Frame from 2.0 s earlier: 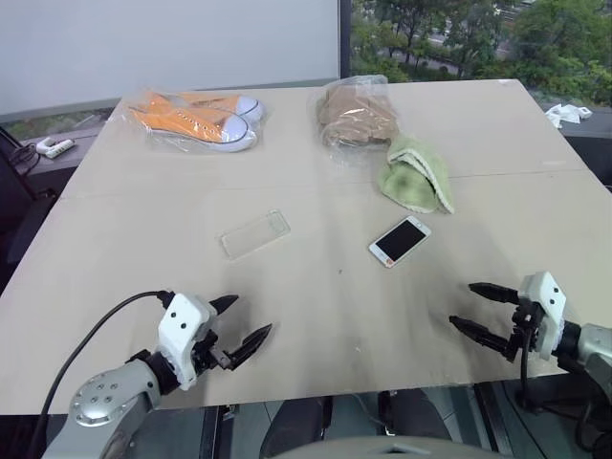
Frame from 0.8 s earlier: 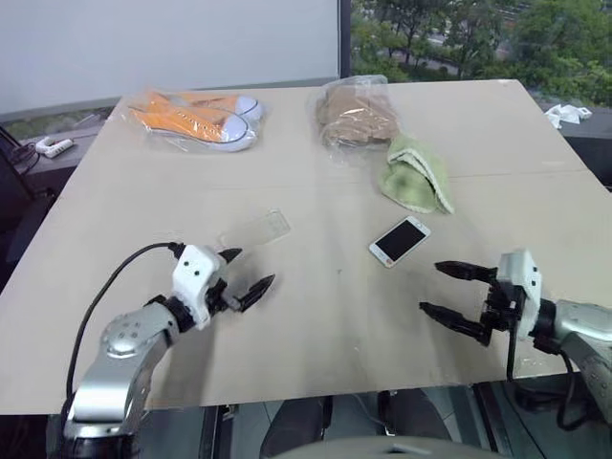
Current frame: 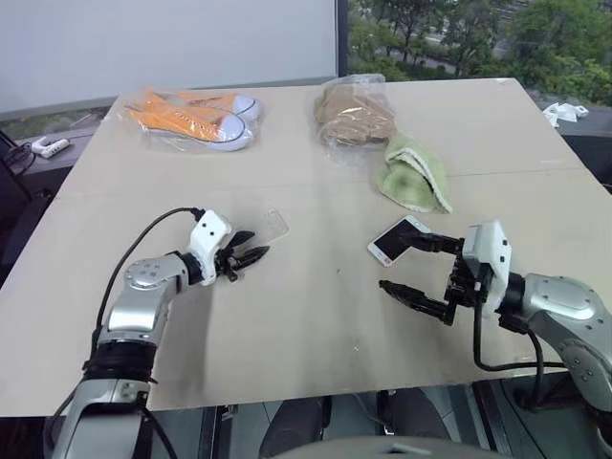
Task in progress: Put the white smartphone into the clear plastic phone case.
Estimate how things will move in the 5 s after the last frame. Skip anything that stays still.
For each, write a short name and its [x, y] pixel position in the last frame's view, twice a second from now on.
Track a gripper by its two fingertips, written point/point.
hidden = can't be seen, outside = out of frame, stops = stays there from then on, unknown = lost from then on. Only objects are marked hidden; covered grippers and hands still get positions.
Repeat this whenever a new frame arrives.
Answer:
white smartphone: [400, 241] [400, 241] [400, 241] [400, 241] [395, 240] [395, 240] [398, 241] [404, 248] [389, 249] [374, 251] [354, 262]
clear plastic phone case: [253, 234] [259, 240] [314, 271] [312, 286] [305, 287] stops
left gripper: [255, 233]/[270, 247] [272, 248]/[274, 251] [318, 285]/[319, 289] [320, 278]/[325, 317] [275, 272]/[286, 315] [271, 265]/[288, 311] [258, 244]/[282, 285] [273, 249]/[292, 292] [266, 253]/[283, 297] [253, 253]/[270, 295] [253, 251]/[269, 292]
right gripper: [398, 236]/[379, 282] [406, 236]/[384, 278] [430, 275]/[416, 323] [431, 275]/[418, 325] [433, 216]/[420, 252] [387, 205]/[376, 227] [404, 215]/[401, 238] [427, 237]/[425, 272] [412, 237]/[409, 272] [398, 239]/[394, 272] [378, 246]/[377, 280]

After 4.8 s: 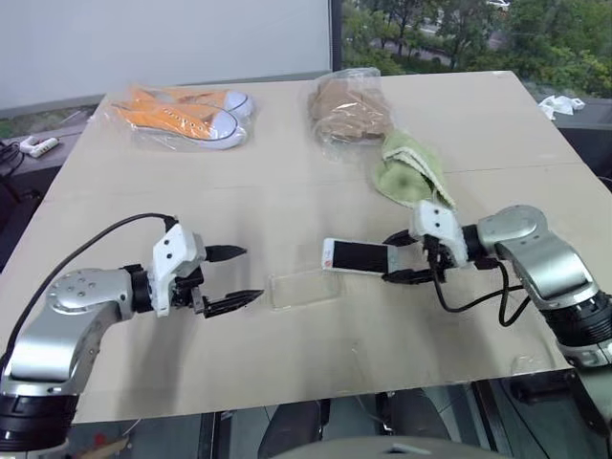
white smartphone: [360, 257] [347, 268] [334, 279] [329, 284] stops
left gripper: [247, 251]/[264, 292] [262, 251]/[277, 292] [278, 252]/[291, 293] [292, 259]/[301, 290] [303, 267]/[309, 286] [314, 276]/[316, 282] [316, 282]/[317, 286] [318, 282]/[318, 286] [318, 282]/[318, 286] [305, 277]/[306, 280] [301, 270]/[302, 273]
right gripper: [383, 243]/[382, 277] [370, 251]/[370, 285] [357, 259]/[358, 292] [351, 263]/[352, 296] [350, 265]/[351, 298] [349, 266]/[350, 299] [348, 267]/[348, 302] [340, 258]/[339, 301] [377, 252]/[372, 293] [373, 265]/[371, 279] [367, 271]/[367, 275]

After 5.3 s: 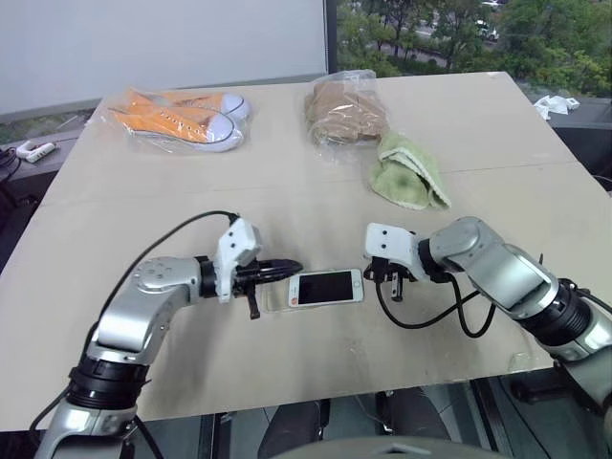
white smartphone: [327, 288] [327, 288] [327, 288] [327, 287] [327, 283] [325, 278] [320, 278] [318, 278] [320, 279] [319, 279] [316, 276]
clear plastic phone case: [303, 290] [303, 290] [303, 290] [311, 287] [319, 282] [322, 276] [318, 276] stops
left gripper: [302, 265]/[303, 268] [238, 284]/[239, 287] [258, 296]/[259, 298] [270, 295]/[271, 298] [281, 291]/[281, 294] [286, 290]/[286, 293] [279, 289]/[279, 292] [272, 280]/[272, 283] [277, 269]/[278, 272] [309, 271]/[309, 275] [313, 282]/[313, 286]
right gripper: [363, 273]/[363, 276] [364, 273]/[364, 276] [372, 273]/[372, 277] [368, 278]/[368, 282] [364, 276]/[364, 280] [362, 269]/[362, 272] [357, 261]/[357, 265] [357, 251]/[356, 263] [359, 247]/[355, 288] [354, 245]/[350, 286] [348, 245]/[344, 280]

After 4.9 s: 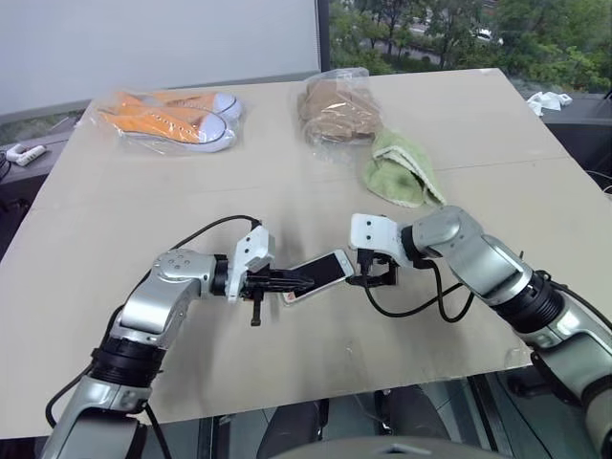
white smartphone: [317, 276] [316, 273] [316, 274] [317, 274] [317, 274] [317, 274] [317, 274] [317, 274] [330, 268] [347, 259] [346, 259]
clear plastic phone case: [316, 276] [316, 275] [316, 275] [317, 275] [317, 275] [317, 275] [317, 275] [317, 275] [330, 269] [347, 260] [346, 260]
left gripper: [315, 280]/[315, 284] [309, 290]/[309, 294] [308, 290]/[308, 294] [303, 285]/[303, 289] [295, 281]/[295, 285] [287, 284]/[287, 287] [283, 284]/[283, 287] [276, 289]/[276, 292] [295, 276]/[295, 279] [312, 256]/[312, 259] [303, 247]/[303, 250]
right gripper: [349, 245]/[345, 280] [345, 244]/[341, 278] [351, 233]/[345, 267] [358, 228]/[354, 249] [352, 245]/[352, 249] [354, 249]/[354, 252] [354, 251]/[354, 255] [354, 251]/[354, 254] [362, 251]/[362, 255] [381, 253]/[381, 257] [399, 250]/[399, 253]

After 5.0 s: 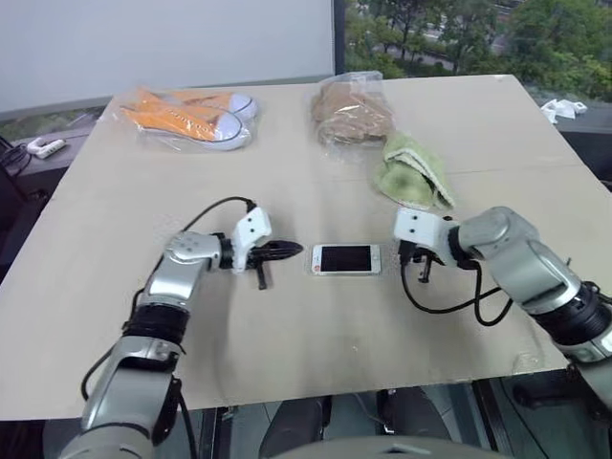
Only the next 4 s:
left gripper: [303, 247]/[303, 250] [316, 235]/[316, 238] [327, 247]/[327, 251] [334, 255]/[334, 259] [331, 259]/[331, 262] [330, 261]/[330, 265] stops
right gripper: [399, 250]/[399, 253] [382, 229]/[382, 231] [374, 239]/[373, 242] [369, 244]/[368, 247] [367, 250]/[367, 253] [364, 258]/[364, 262] [366, 270]/[366, 273] [363, 273]/[363, 276] [363, 274]/[363, 278]

